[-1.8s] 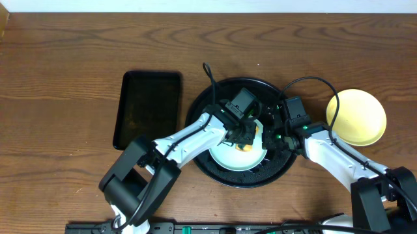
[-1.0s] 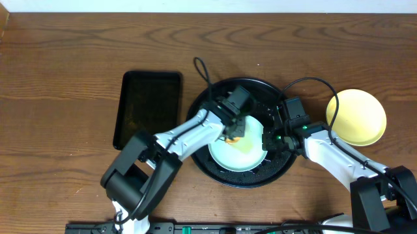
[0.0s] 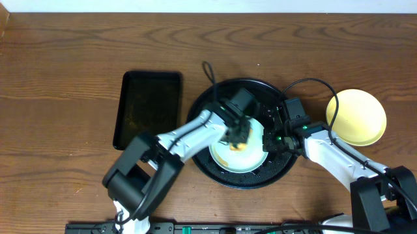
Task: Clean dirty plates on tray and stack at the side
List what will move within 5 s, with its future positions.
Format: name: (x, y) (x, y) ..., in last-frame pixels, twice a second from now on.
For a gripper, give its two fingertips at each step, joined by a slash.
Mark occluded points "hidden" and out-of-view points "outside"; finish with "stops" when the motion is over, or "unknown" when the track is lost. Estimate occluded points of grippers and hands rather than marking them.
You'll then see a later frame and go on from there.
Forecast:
pale green plate: (238, 144) (238, 144) (237, 144) (236, 144) (247, 136) (261, 126) (263, 128) (262, 129) (262, 129) (257, 131) (253, 134)
yellow and green sponge: (241, 138) (219, 133) (193, 117) (167, 113) stops
robot's left gripper: (236, 135)/(237, 135) (213, 131)/(214, 131) (184, 113)/(186, 113) (160, 109)/(162, 109) stops
robot's right gripper: (267, 142)/(267, 142) (266, 142)/(266, 142) (265, 142)/(271, 142) (263, 142)/(263, 142) (271, 139)/(271, 139) (289, 112)/(289, 112) (286, 116)/(286, 116) (288, 122)/(297, 121) (283, 146)/(292, 148) (283, 143)/(284, 143) (282, 139)/(282, 139)

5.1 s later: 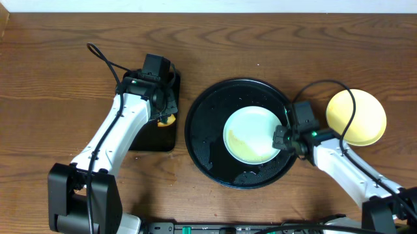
pale green plate: (253, 135) (265, 119) (270, 111) (271, 106) (287, 103) (317, 102) (348, 102) (359, 110) (357, 118) stops
yellow and green sponge: (167, 114) (167, 114) (167, 114) (167, 114) (164, 113) (159, 110) (155, 108) (152, 107) (154, 108) (157, 111) (160, 113)
robot's left gripper: (160, 110)/(162, 110) (160, 110)/(162, 110) (160, 110)/(162, 110) (160, 110)/(162, 110) (160, 110)/(162, 110) (159, 107)/(161, 107) (148, 104)/(149, 103) (148, 103)/(149, 103) (151, 102)/(153, 102) (154, 112)/(155, 112) (143, 115)/(144, 114)
robot's right gripper: (282, 136)/(282, 136) (295, 111)/(295, 111) (295, 97)/(295, 97) (281, 91)/(281, 91) (283, 89)/(283, 89) (318, 92)/(318, 92) (386, 105)/(386, 105) (391, 112)/(404, 121) (347, 107)/(363, 118) (334, 108)/(350, 117) (334, 110)/(350, 118)

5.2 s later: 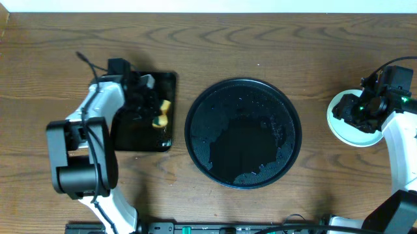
robot's left gripper: (159, 114)/(160, 114) (148, 115)/(150, 115) (158, 115)/(161, 115) (169, 115)/(170, 115) (160, 110)/(162, 110) (146, 108)/(154, 108) (142, 102)/(158, 101) (131, 126)/(157, 123) (126, 136)/(154, 132) (115, 149)/(144, 146) (115, 151)/(145, 148)
robot's right gripper: (334, 110)/(350, 118) (334, 110)/(350, 118) (334, 110)/(350, 118) (334, 110)/(350, 118) (334, 110)/(350, 118) (334, 110)/(350, 118) (325, 104)/(342, 111) (295, 113)/(325, 114) (302, 125)/(335, 124) (313, 132)/(351, 130) (313, 133)/(351, 130)

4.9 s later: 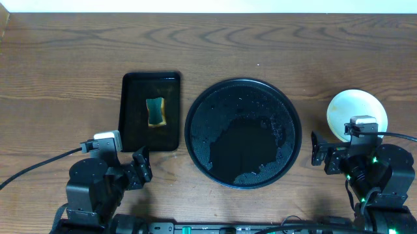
robot's left gripper: (115, 151)/(145, 148) (115, 151)/(145, 148) (115, 151)/(145, 148) (115, 151)/(145, 148) (115, 151)/(145, 148) (115, 151)/(145, 148) (114, 156)/(143, 152) (121, 152)/(147, 148) (112, 133)/(139, 129) (114, 136)/(140, 132) (114, 136)/(140, 132)
robot's right gripper: (313, 133)/(351, 130) (314, 135)/(353, 132) (311, 132)/(351, 127) (302, 131)/(339, 125) (298, 136)/(334, 130) stops

